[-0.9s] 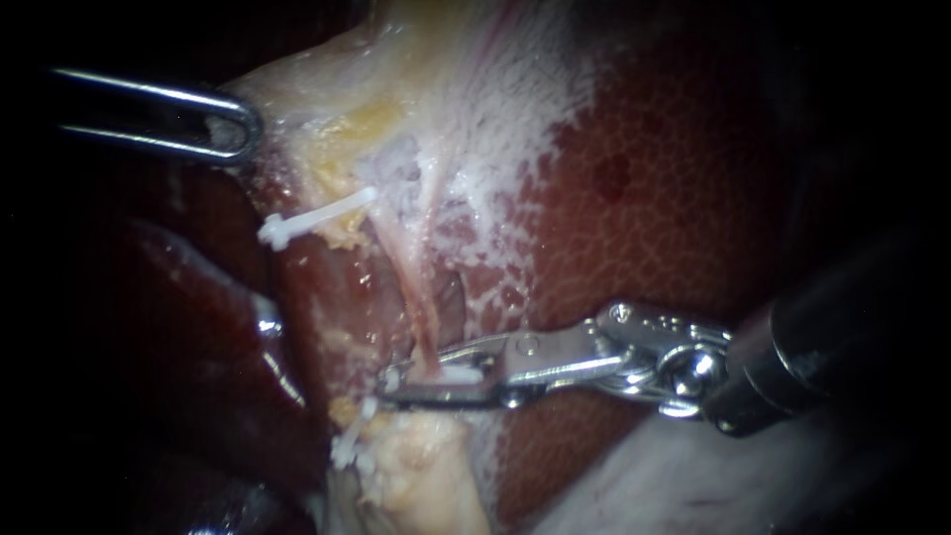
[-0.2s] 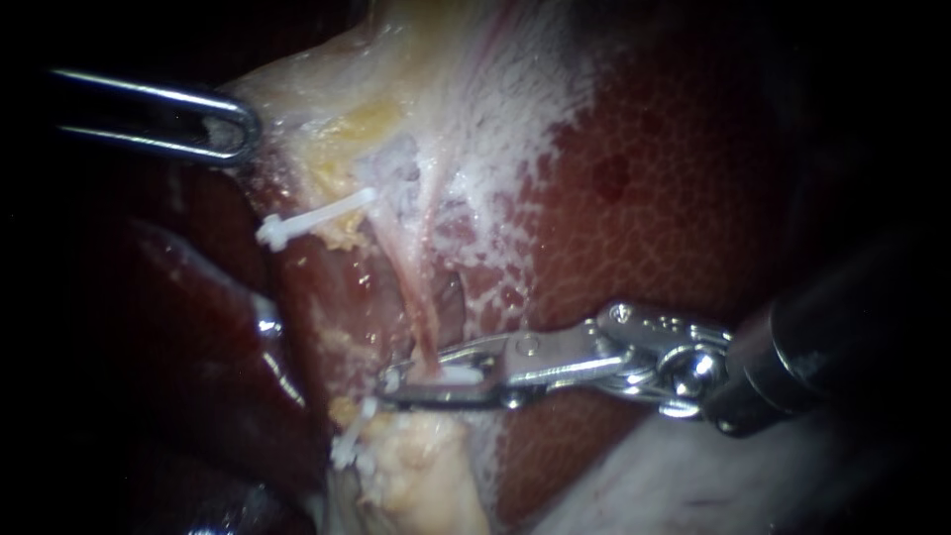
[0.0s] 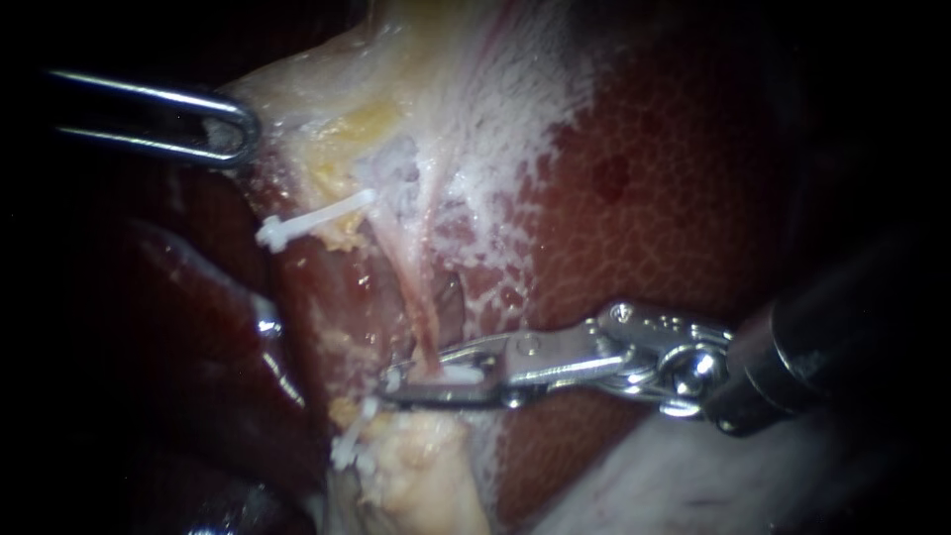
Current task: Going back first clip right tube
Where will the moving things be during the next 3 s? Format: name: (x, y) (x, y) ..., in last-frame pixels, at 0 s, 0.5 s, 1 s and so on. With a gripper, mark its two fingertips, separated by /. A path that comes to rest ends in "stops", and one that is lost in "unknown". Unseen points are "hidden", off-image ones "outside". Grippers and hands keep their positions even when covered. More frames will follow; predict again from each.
white surgical clip: (431, 379) (425, 382) (423, 382) (425, 383) (426, 385) (428, 385) (459, 392)
pale gallbladder: (398, 119) (398, 119) (397, 119) (397, 120) (398, 123) (400, 125) (423, 141)
left gripper: (259, 132)/(251, 146) (257, 134)/(250, 147) (256, 134)/(248, 147) (256, 135)/(248, 149) (257, 138)/(250, 152) (259, 143)/(251, 156) (319, 208)/(311, 223)
right gripper: (388, 374)/(380, 398) (397, 352)/(394, 427) (391, 343)/(400, 438) (449, 324)/(462, 427) (519, 299)/(530, 406) (560, 241)/(575, 354) (566, 245)/(580, 357)

